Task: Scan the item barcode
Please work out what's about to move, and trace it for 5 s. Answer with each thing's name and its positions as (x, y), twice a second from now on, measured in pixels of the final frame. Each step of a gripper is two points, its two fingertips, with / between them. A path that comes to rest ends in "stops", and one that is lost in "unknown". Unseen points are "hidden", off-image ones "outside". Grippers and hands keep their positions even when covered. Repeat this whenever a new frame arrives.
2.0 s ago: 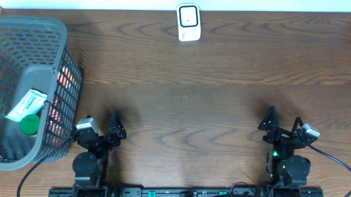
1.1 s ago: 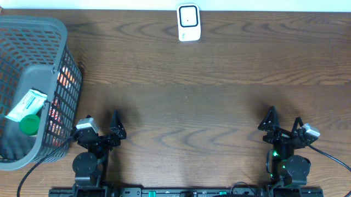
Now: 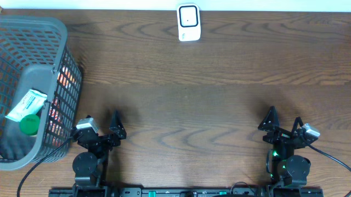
robot's left gripper: (90, 116)/(115, 111) (91, 116)/(116, 111) (113, 115)/(137, 119) (100, 68)/(130, 72) outside/(28, 41) outside/(6, 91) (20, 131)/(31, 105) (19, 133)/(31, 109) (29, 140)/(41, 116) (30, 143)/(40, 117) (31, 144)/(41, 118)

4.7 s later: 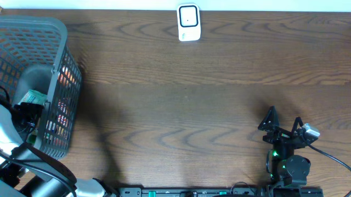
jar with green lid: (30, 132) hidden hidden hidden (35, 87) (61, 52) (105, 65) (149, 78) (162, 93) (146, 94) (132, 96)
robot's left gripper: (30, 143)/(40, 118) (33, 144)/(42, 119) (39, 148)/(47, 123) (39, 147)/(47, 125) (7, 92)/(12, 65) (84, 57)/(98, 41) (147, 64)/(170, 55) (159, 76)/(180, 67) (152, 94)/(173, 88) (131, 97)/(153, 99) (123, 97)/(142, 100)

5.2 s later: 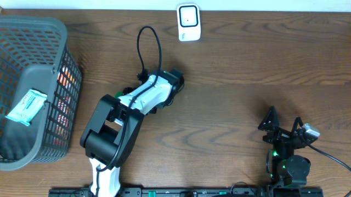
jar with green lid: (128, 101) (132, 101) (148, 103) (145, 103) (130, 105) stops
light teal wipes pack: (27, 107) (27, 107) (27, 107) (27, 107) (27, 107) (27, 107) (27, 107) (27, 107) (26, 109) (21, 118) (17, 126)
robot's left gripper: (118, 101)/(136, 105) (120, 102)/(138, 107) (137, 102)/(155, 108) (131, 99)/(148, 108) (126, 94)/(142, 103) (117, 40)/(152, 40) outside/(9, 56) (15, 99)/(34, 79) (25, 106)/(45, 89) (28, 111)/(29, 111) (14, 117)/(30, 105)

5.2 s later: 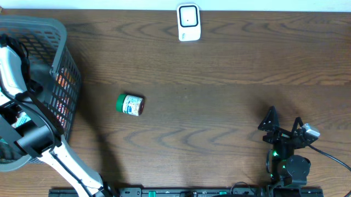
grey plastic basket: (32, 91) (32, 91) (32, 91) (29, 101) (25, 114) stops
light teal wipes pack: (16, 129) (15, 129) (15, 129) (12, 148) (8, 171) (52, 139) (125, 80) (158, 84) (163, 99) stops
small orange packet: (65, 79) (65, 79) (65, 79) (60, 86) (52, 95) stops
red snack bar: (59, 117) (59, 117) (59, 117) (57, 126) (54, 137) stops
robot's left gripper: (13, 117)/(30, 104) (15, 130)/(30, 114) (17, 127)/(30, 108) (17, 143)/(24, 128) (14, 162)/(14, 161) (3, 105)/(3, 104) (102, 56)/(104, 56) (175, 95)/(176, 95) (163, 94)/(184, 101) outside/(19, 47) (25, 101)/(42, 82)

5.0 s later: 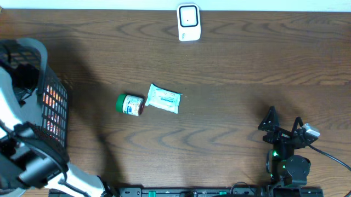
small orange packet: (51, 96) (53, 102) (55, 107) (56, 111) hidden (174, 63) (182, 79) (190, 95) (192, 101) (192, 104) (192, 108)
robot's left gripper: (25, 101)/(42, 82) (38, 107)/(54, 89) (46, 110)/(61, 95) (50, 111)/(58, 102) (8, 62)/(21, 50) (166, 74)/(179, 75) (180, 93)/(190, 95) (187, 96)/(198, 96) (186, 102)/(195, 99) (187, 109)/(203, 95) (64, 41)/(97, 17)

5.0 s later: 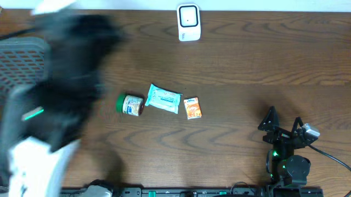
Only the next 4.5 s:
red snack bar: hidden (55, 141) (55, 141) (55, 141) (56, 142) (13, 113) (87, 83) (195, 72) (221, 91) (228, 121)
robot's left gripper: (64, 41)/(97, 17) (1, 102)/(10, 69) (36, 117)/(46, 92) (48, 132)/(57, 109) (57, 129)/(58, 128) outside (107, 66)/(109, 65) (210, 63)/(211, 63) (224, 73)/(226, 71) (225, 68)/(235, 59)

